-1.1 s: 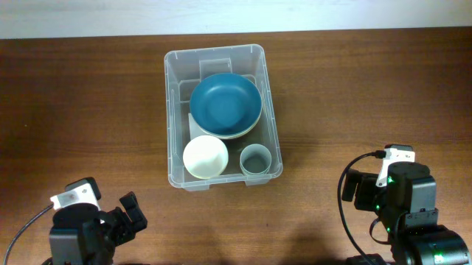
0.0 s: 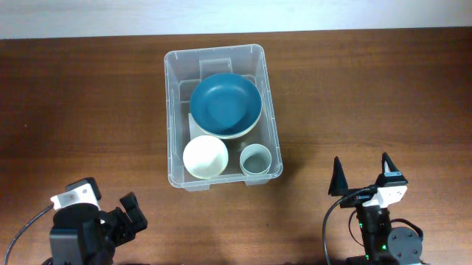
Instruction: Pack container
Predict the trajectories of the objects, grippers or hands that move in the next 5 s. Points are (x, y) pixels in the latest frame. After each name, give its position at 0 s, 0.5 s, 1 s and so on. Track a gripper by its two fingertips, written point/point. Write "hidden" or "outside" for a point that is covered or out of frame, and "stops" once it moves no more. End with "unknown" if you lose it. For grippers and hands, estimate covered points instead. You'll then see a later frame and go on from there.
robot's left gripper: (89, 216)/(133, 195) (89, 216)/(133, 195) (89, 216)/(133, 195) (89, 216)/(133, 195) (89, 222)/(133, 201) (94, 195)/(136, 180) (95, 169)/(140, 163) (106, 170)/(149, 167) (110, 169)/(153, 168) stops
robot's right gripper: (337, 157)/(380, 154) (330, 160)/(371, 157) stops

